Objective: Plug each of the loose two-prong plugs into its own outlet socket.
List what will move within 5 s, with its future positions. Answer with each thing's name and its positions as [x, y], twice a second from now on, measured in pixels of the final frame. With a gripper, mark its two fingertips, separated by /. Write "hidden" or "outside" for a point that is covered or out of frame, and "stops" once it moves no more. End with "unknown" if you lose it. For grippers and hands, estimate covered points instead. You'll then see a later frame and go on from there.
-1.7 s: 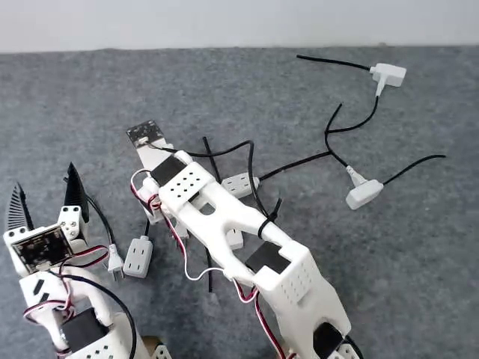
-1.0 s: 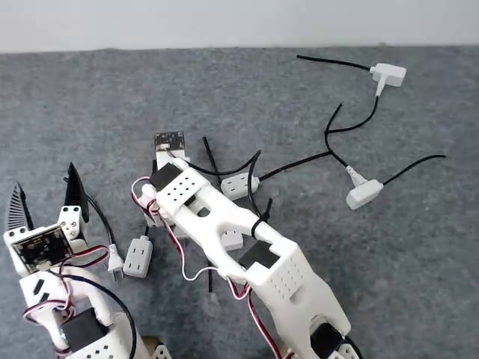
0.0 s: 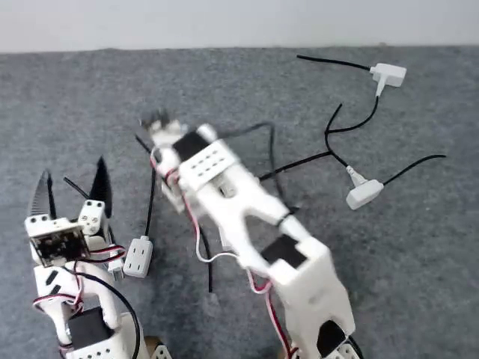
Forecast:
left gripper: [47, 169]/[102, 156] [93, 147]/[160, 151] [115, 147]/[182, 161] [132, 151]/[196, 174] [131, 149]/[193, 176] [129, 148]/[189, 178] [122, 146]/[181, 174] [116, 145]/[176, 168] [113, 145]/[174, 163] [89, 149]/[152, 155] [54, 158]/[115, 148]
right gripper: [193, 198]/[204, 191] [199, 156]/[209, 146] [187, 135]/[196, 126] [171, 120]/[180, 111] [165, 126]/[174, 116] [159, 132]/[168, 122] [157, 137]/[166, 126] [167, 147]/[177, 137] [184, 161]/[194, 151] [199, 178]/[209, 169] [205, 202]/[219, 192]

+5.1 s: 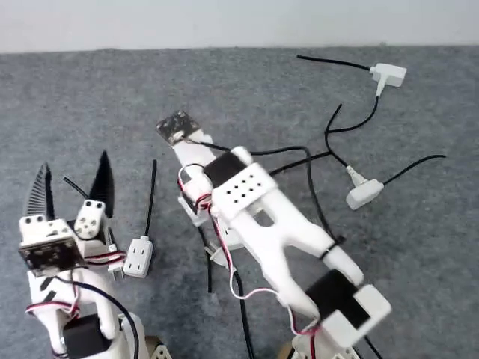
left gripper: [46, 162]/[105, 150] [31, 166]/[91, 150] [36, 167]/[94, 151] [36, 167]/[94, 150] [62, 158]/[126, 152] [91, 157]/[154, 166] [120, 160]/[178, 184] [139, 164]/[194, 198] [102, 162]/[161, 168] [76, 158]/[134, 151] [72, 156]/[130, 148]
right gripper: [201, 211]/[219, 200] [183, 206]/[208, 196] [186, 198]/[202, 192] [184, 197]/[196, 190] [183, 168]/[191, 159] [180, 177]/[187, 168] [177, 198]/[183, 188] [186, 214]/[193, 204] [211, 228]/[219, 217] [231, 251]/[241, 239] [227, 273]/[242, 253]

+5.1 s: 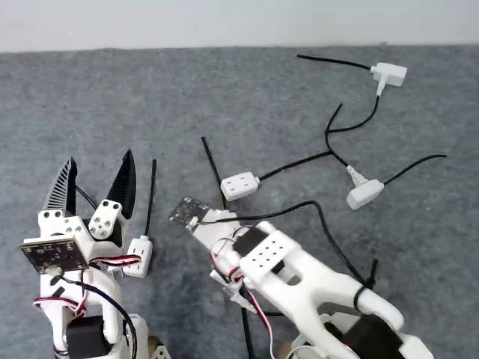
white two-prong plug with slim body: [240, 300] [240, 300] [240, 300] [240, 298] [242, 296] [242, 296] [237, 325] [237, 339] stops
left gripper: [72, 156]/[130, 148] [73, 157]/[131, 149] [73, 157]/[131, 149] [73, 157]/[132, 150] [75, 156]/[132, 149] [75, 156]/[132, 148] [75, 156]/[132, 148] [141, 168]/[193, 179] [162, 177]/[212, 202] [175, 181]/[223, 213] [177, 177]/[225, 211]
right gripper: [225, 277]/[241, 256] [217, 278]/[234, 254] [218, 271]/[237, 251] [219, 269]/[234, 253] [223, 264]/[234, 255] [223, 264]/[234, 255] [231, 244]/[241, 235] [224, 238]/[234, 230] stops

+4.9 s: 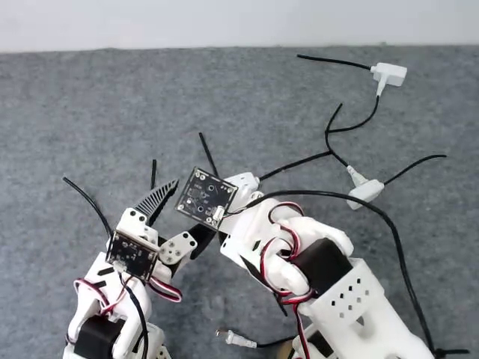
left gripper: [179, 179]/[227, 213] [169, 171]/[218, 203] [172, 173]/[220, 205] [175, 176]/[223, 207] [177, 177]/[224, 208] [181, 179]/[228, 212] [182, 179]/[228, 212] [86, 156]/[141, 152] [74, 156]/[129, 149] [73, 156]/[128, 149] [69, 156]/[124, 147]
right gripper: [222, 236]/[232, 228] [224, 233]/[234, 224] [226, 229]/[236, 221] [229, 225]/[239, 217] [228, 227]/[238, 218] [228, 227]/[238, 218] [228, 227]/[238, 218] [222, 227]/[226, 215] [215, 223]/[216, 210] [222, 224]/[223, 211] [230, 221]/[231, 209]

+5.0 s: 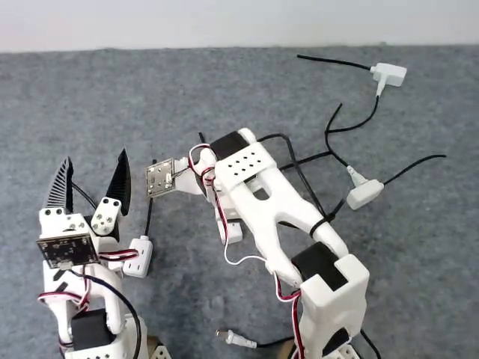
white outlet socket: [229, 224] [229, 224] [229, 224] [229, 225] [229, 226] [229, 226] [228, 229] [228, 230] [230, 225] [232, 218] [234, 211]
right gripper: [230, 221]/[231, 209] [227, 226]/[227, 213] [226, 226]/[226, 213] [226, 226]/[226, 213] [227, 225]/[227, 213] [227, 226]/[228, 213] [226, 232]/[228, 219] [226, 235]/[229, 223] [228, 231]/[235, 218] [232, 222]/[245, 209] [235, 212]/[255, 200]

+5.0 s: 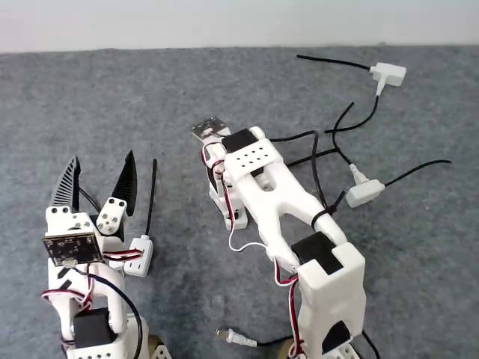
white outlet socket: [234, 211] [231, 214] [233, 215] [230, 221] hidden hidden hidden hidden hidden hidden hidden
left gripper: [76, 155]/[132, 150] [76, 155]/[132, 150] [76, 155]/[132, 150] [76, 155]/[132, 150] [77, 155]/[133, 151] [82, 156]/[137, 152] [84, 155]/[139, 152] [88, 155]/[143, 152] [94, 154]/[149, 154] [101, 154]/[154, 155] [113, 162]/[165, 167]
right gripper: [235, 212]/[255, 200] [225, 225]/[244, 212] [223, 231]/[244, 215] [227, 230]/[242, 218] [255, 199]/[271, 186] [321, 164]/[339, 154] [378, 132]/[397, 127] [379, 116]/[402, 111] [361, 107]/[387, 99] [342, 98]/[373, 88] [317, 135]/[348, 122]

